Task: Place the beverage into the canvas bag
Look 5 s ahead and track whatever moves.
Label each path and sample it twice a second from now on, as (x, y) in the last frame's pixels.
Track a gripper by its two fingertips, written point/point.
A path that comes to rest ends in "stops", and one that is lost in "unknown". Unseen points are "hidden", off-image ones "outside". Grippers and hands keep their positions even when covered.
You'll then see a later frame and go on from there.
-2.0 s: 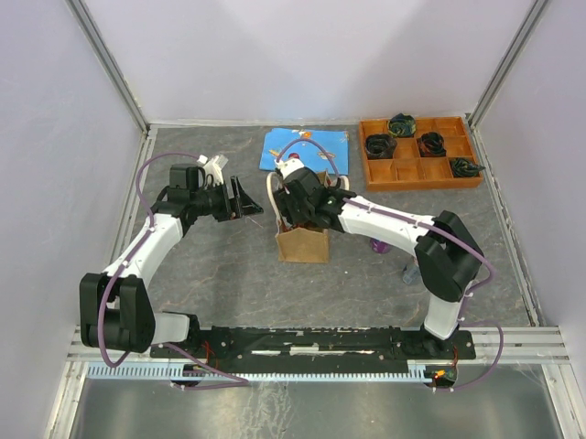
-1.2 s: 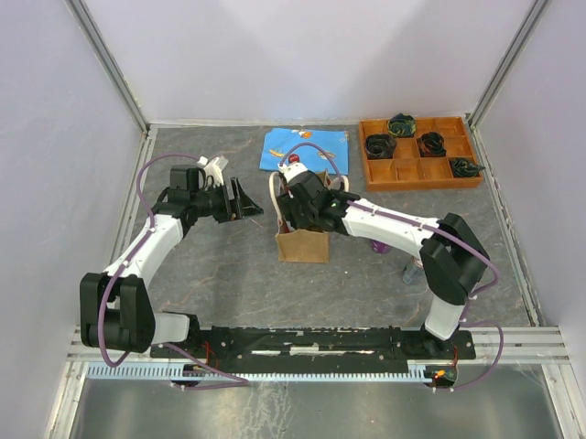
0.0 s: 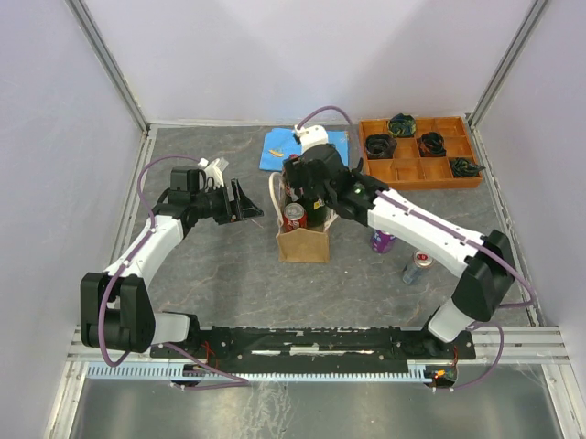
purple soda can: (384, 236) (384, 236) (384, 236) (384, 235) (385, 233) (374, 152) (329, 160) (319, 209) (320, 213) (320, 218) (319, 223)
robot's right gripper: (295, 181)/(321, 172) (388, 168)/(421, 171) (375, 224)/(407, 225) (375, 237)/(404, 237) (376, 234)/(399, 234) (376, 137)/(402, 141) (321, 151)/(345, 150) (314, 206)/(338, 200) (315, 209)/(338, 201) (312, 218)/(334, 209) (311, 227)/(332, 216)

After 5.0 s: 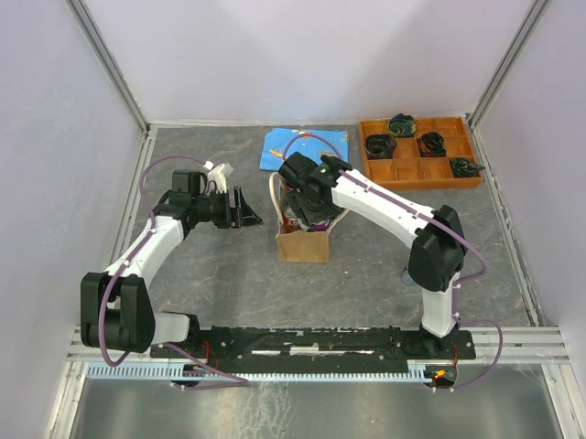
slim silver and blue can: (418, 266) (418, 266) (418, 266) (418, 266) (418, 266) (418, 266) (418, 266) (416, 260) (407, 215) (369, 139) (310, 161)
robot's right gripper: (311, 227)/(331, 217) (310, 233)/(330, 222) (309, 233)/(332, 220) (307, 218)/(333, 205) (342, 163)/(374, 159) (406, 223)/(439, 227) (406, 258)/(439, 261) (409, 264)/(430, 267) (405, 202)/(426, 205) (371, 129)/(390, 134) (309, 168)/(329, 166)

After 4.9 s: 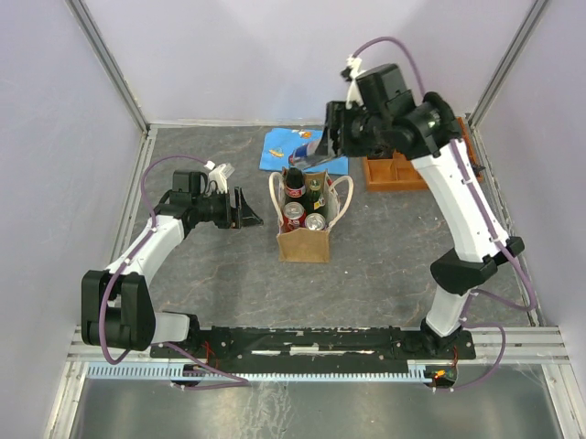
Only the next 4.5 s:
slim silver and blue can: (310, 154) (309, 194) (306, 215) (299, 221) (293, 227) (291, 231) stops
robot's left gripper: (248, 221)/(262, 221) (248, 221)/(262, 221) (248, 224)/(262, 224) (248, 227)/(262, 227) (248, 227)/(262, 227) (248, 228)/(262, 229) (248, 229)/(262, 229) (248, 229)/(262, 229) (246, 214)/(260, 215) (222, 204)/(242, 207)
robot's right gripper: (318, 152)/(338, 152) (308, 208)/(328, 202) (299, 212)/(318, 205) (290, 226)/(308, 217) (289, 234)/(305, 223) (290, 241)/(305, 230) (283, 240)/(308, 222) (271, 215)/(301, 199) (300, 196)/(335, 187) (388, 177)/(427, 181)

